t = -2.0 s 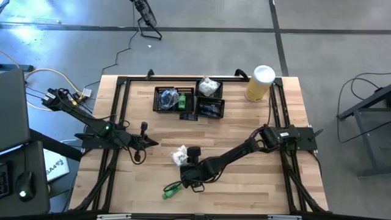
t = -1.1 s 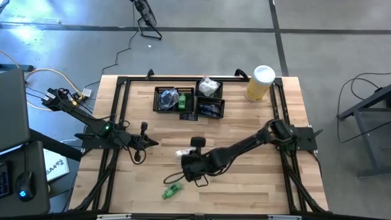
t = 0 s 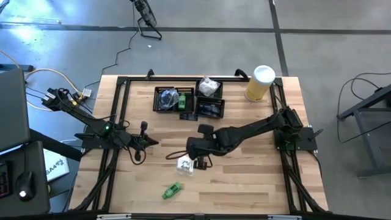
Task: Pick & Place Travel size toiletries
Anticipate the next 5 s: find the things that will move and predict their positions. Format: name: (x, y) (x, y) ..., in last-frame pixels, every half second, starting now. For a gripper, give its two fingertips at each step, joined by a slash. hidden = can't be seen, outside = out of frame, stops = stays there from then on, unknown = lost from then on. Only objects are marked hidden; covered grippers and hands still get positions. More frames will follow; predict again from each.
clear bag of white cotton: (186, 164) (186, 164) (186, 164) (186, 164) (186, 164) (186, 164) (186, 163) (187, 162) (186, 160) (190, 144) (196, 119)
robot's right gripper: (194, 148)/(194, 148) (190, 159)/(190, 159) (186, 166)/(186, 166) (187, 170)/(187, 165) (191, 175)/(190, 167) (191, 178)/(190, 171) (190, 177)/(189, 170) (189, 172)/(189, 171) (187, 170)/(187, 170) (191, 152)/(191, 152) (198, 124)/(198, 124)

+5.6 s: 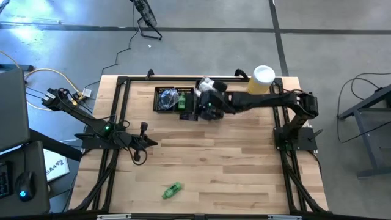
robot's left gripper: (158, 143)/(158, 143) (158, 143)/(158, 143) (158, 143)/(158, 143) (158, 142)/(158, 142) (158, 142)/(158, 142) (158, 143)/(158, 143) (158, 143)/(158, 143) (159, 143)/(159, 143) (159, 149)/(159, 149) (158, 160)/(158, 160) (159, 185)/(159, 185)
robot's right gripper: (204, 99)/(204, 99) (208, 91)/(208, 91) (213, 90)/(213, 90) (211, 91)/(213, 87) (211, 87)/(214, 82) (210, 90)/(213, 85) (202, 118)/(204, 113) (199, 141)/(201, 135) (187, 157)/(187, 157) (181, 166)/(181, 166) (182, 168)/(182, 168)

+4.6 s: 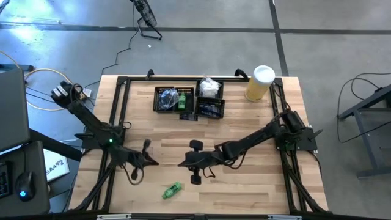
small green bottle: (172, 191) (172, 191) (172, 191) (174, 189) (184, 179) (193, 172) stops
robot's left gripper: (159, 164)/(159, 164) (158, 191)/(158, 191) (159, 205)/(159, 205) (166, 200)/(166, 200) (178, 185)/(178, 185) (187, 173)/(187, 173) (187, 179)/(187, 179) (187, 176)/(187, 176) (174, 159)/(174, 159) (168, 143)/(168, 143) (167, 143)/(167, 143)
robot's right gripper: (180, 165)/(180, 165) (183, 171)/(183, 171) (183, 174)/(183, 174) (183, 174)/(183, 174) (185, 176)/(185, 176) (194, 181)/(194, 181) (198, 179)/(198, 179) (198, 173)/(198, 173) (190, 160)/(190, 160) (189, 154)/(189, 154) (190, 145)/(190, 145)

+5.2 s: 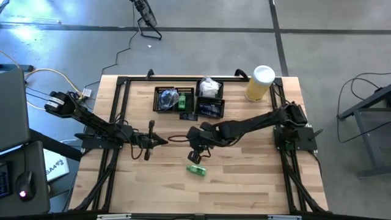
small green bottle: (196, 170) (196, 170) (196, 170) (196, 170) (197, 170) (200, 169) (205, 168) (209, 158) (202, 139) (192, 118) hidden
robot's right gripper: (190, 146)/(190, 145) (192, 157)/(192, 157) (186, 165)/(187, 162) (187, 170)/(188, 164) (187, 172)/(189, 166) (193, 170)/(194, 167) (195, 169)/(195, 166) (200, 157)/(201, 154) (193, 138)/(194, 135) (179, 115)/(180, 112) (176, 97)/(178, 95)

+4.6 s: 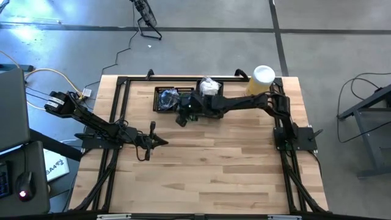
small green bottle: (191, 114) hidden hidden hidden (188, 101) stops
robot's right gripper: (176, 110)/(178, 107) (176, 96)/(178, 93) (176, 96)/(180, 91) (173, 111)/(174, 109) (181, 134)/(181, 133) (183, 138)/(183, 138) (183, 138)/(183, 138) (185, 144)/(185, 144) (186, 133)/(187, 132) (178, 126)/(178, 126) (181, 118)/(181, 118)

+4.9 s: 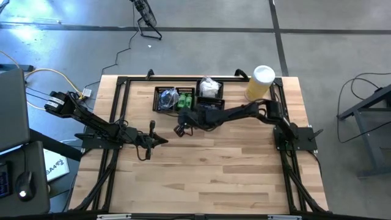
robot's right gripper: (181, 118)/(181, 118) (184, 120)/(184, 120) (182, 118)/(182, 118) (182, 124)/(182, 124) (182, 128)/(182, 128) (189, 119)/(189, 119) (186, 117)/(186, 117) (187, 115)/(187, 115) (186, 114)/(186, 114) (188, 123)/(188, 123) (187, 121)/(187, 121)

